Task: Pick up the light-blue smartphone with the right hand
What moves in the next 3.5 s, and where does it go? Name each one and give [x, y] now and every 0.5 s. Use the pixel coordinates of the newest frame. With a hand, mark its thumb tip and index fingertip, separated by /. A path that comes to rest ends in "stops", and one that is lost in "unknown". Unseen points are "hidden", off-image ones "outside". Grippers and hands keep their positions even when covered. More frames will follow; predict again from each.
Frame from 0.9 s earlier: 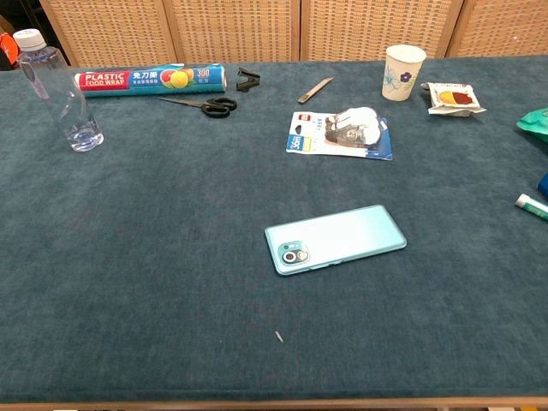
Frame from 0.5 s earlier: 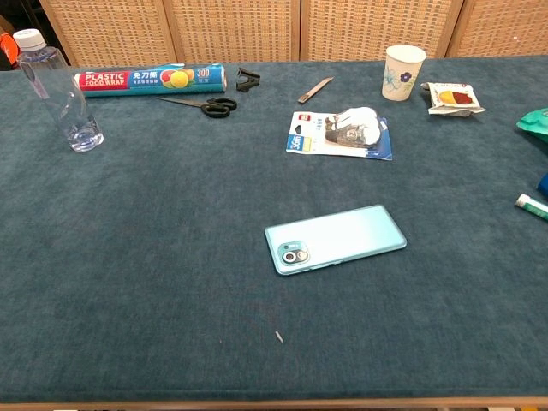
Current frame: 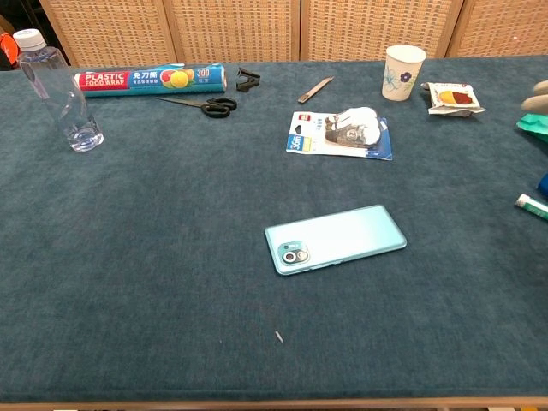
light-blue smartphone: [335, 239] [335, 239] [335, 239] [335, 239] [335, 239] [333, 238] [327, 237] [320, 211]
right robot hand: [546, 205]/[522, 106] [413, 246]/[353, 160] [394, 259]/[338, 181] [379, 263]/[326, 189] [368, 260]/[317, 187] [361, 260]/[310, 189] [344, 253]/[316, 217] [331, 189]/[311, 195]

